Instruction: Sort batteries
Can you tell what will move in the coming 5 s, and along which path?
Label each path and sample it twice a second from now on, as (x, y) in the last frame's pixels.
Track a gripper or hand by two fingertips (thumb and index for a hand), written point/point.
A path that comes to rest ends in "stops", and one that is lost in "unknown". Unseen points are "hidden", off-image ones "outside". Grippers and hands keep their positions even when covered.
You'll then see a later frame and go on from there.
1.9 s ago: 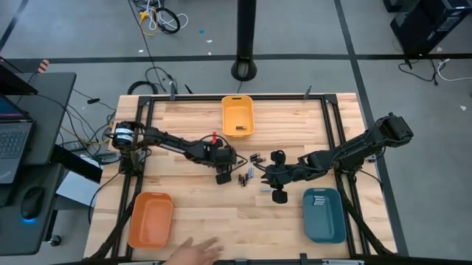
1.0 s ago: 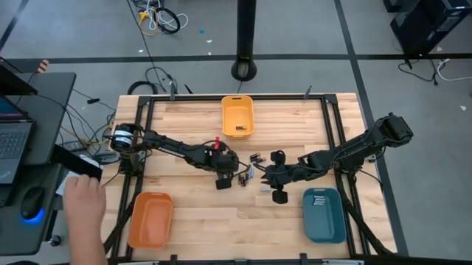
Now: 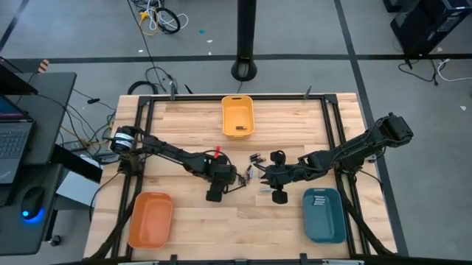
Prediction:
black and copper battery: (240, 179) (240, 179) (241, 179) (241, 180) (230, 201) (214, 225) hidden hidden hidden hidden (165, 223)
robot's left gripper: (224, 179)/(223, 187) (225, 180)/(224, 184) (227, 179)/(227, 180) (224, 181)/(223, 182) (214, 193)/(214, 194) (190, 211)/(189, 212) (170, 215)/(170, 216) (159, 217)/(159, 218) (157, 213)/(160, 217) (168, 212)/(171, 220) (202, 207)/(202, 207)

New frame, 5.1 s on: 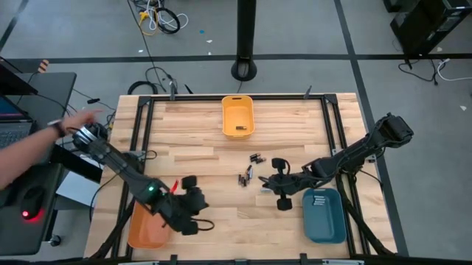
hand on the left: (93, 123)/(103, 110) (55, 127)/(62, 113) (18, 131)/(21, 116) outside (74, 125)/(71, 114) outside (36, 151)/(31, 129) (57, 140)/(56, 125) (78, 129)/(81, 121) (83, 124)/(86, 117) outside
robot's left gripper: (209, 204)/(209, 205) (228, 197)/(228, 198) (230, 187)/(230, 187) (231, 186)/(231, 186) stops
robot's right gripper: (263, 187)/(263, 186) (264, 188)/(264, 188) (261, 187)/(261, 187) (260, 186)/(260, 185) (260, 186)/(260, 185) (260, 186)/(260, 185) (259, 186)/(259, 185) (259, 186)/(259, 185) (259, 186)/(259, 185) (259, 185)/(259, 184) (257, 179)/(257, 177)

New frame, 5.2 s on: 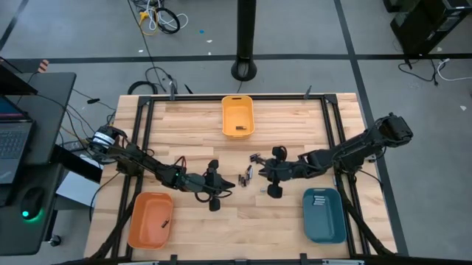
black and copper battery: (254, 155) (254, 155) (254, 155) (254, 155) (253, 149) (252, 140) stops
black and copper battery: (255, 159) (255, 159) (255, 159) (255, 159) (254, 152) (253, 144) stops
black and copper battery: (261, 160) (261, 160) (261, 160) (261, 160) (259, 161) (259, 170) hidden hidden hidden hidden hidden
hand on the left: outside (33, 175)/(35, 161) (116, 181)/(121, 168) (5, 214)/(5, 203) outside (20, 143)/(21, 131) outside outside outside outside outside
robot's left gripper: (235, 185)/(235, 186) (235, 185)/(235, 185) (235, 184)/(235, 185) (235, 184)/(235, 184) (235, 184)/(235, 184) (235, 183)/(235, 183) (235, 175)/(235, 175) (232, 173)/(232, 173) (225, 172)/(225, 173) stops
robot's right gripper: (259, 174)/(259, 172) (261, 161)/(263, 156) (263, 163)/(264, 156) (264, 165)/(264, 158) (264, 166)/(264, 164) (264, 172)/(264, 170) (262, 172)/(262, 169) (246, 135)/(247, 132) (239, 119)/(240, 116) (244, 123)/(244, 119) (246, 127)/(246, 123)

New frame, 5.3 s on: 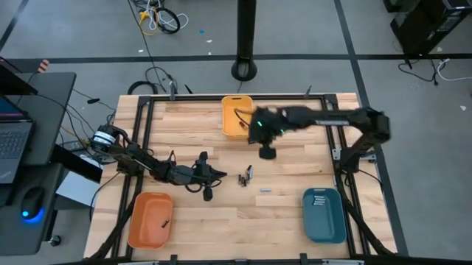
robot's left gripper: (227, 175)/(227, 175) (233, 184)/(233, 185) (236, 171)/(239, 177) (247, 171)/(252, 178) (249, 167)/(254, 175) (250, 169)/(256, 176) (249, 169)/(255, 176) (249, 169)/(254, 176) (249, 169)/(251, 172) (253, 172)/(254, 172) (253, 179)/(253, 180)
robot's right gripper: (255, 142)/(255, 142) (265, 171)/(265, 171) (267, 177)/(267, 177) (267, 177)/(267, 177) (266, 177)/(267, 177) (266, 177)/(266, 177) (266, 177)/(266, 177) (266, 177)/(266, 176) (266, 177)/(266, 177) (269, 177)/(269, 176) (270, 176)/(270, 174)

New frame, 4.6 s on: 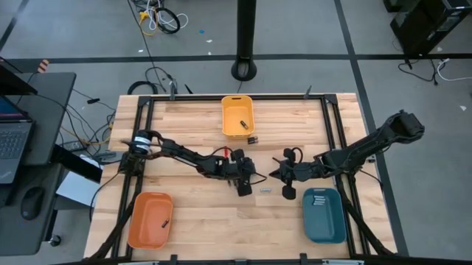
light blue battery: hidden hidden (251, 182) hidden hidden hidden hidden (261, 180) (262, 181) (263, 182) hidden
robot's left gripper: (253, 172)/(253, 172) (250, 179)/(251, 181) (251, 175)/(253, 183) (252, 179)/(252, 181) (254, 178)/(254, 178) (253, 177)/(253, 178) (254, 185)/(254, 185) (252, 186)/(252, 186) (253, 186)/(253, 186) (254, 190)/(254, 190) (254, 192)/(254, 192)
robot's right gripper: (270, 176)/(270, 175) (270, 176)/(270, 173) (270, 176)/(270, 173) (270, 176)/(270, 174) (271, 176)/(271, 174) (271, 180)/(271, 176) (267, 185)/(267, 180) (263, 182)/(264, 178) (263, 185)/(263, 184) (269, 181)/(270, 179) (302, 197)/(302, 195)

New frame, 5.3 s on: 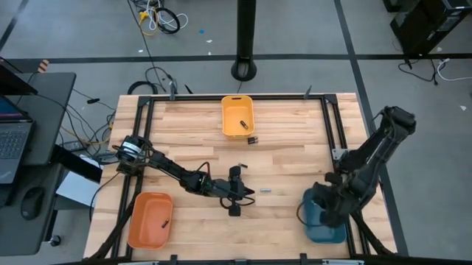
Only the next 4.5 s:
robot's left gripper: (254, 192)/(254, 192) (254, 192)/(254, 193) (254, 192)/(254, 193) (254, 192)/(254, 193) (254, 193)/(254, 194) (252, 194)/(252, 194) (246, 188)/(246, 188) (239, 186)/(239, 187) stops
robot's right gripper: (320, 204)/(320, 202) (322, 212)/(323, 209) (324, 213)/(325, 206) (321, 177)/(322, 176) (323, 173)/(323, 173) (317, 173)/(317, 172) (285, 175)/(285, 174) (267, 191)/(267, 186) (268, 191)/(268, 188) (274, 190)/(273, 189)

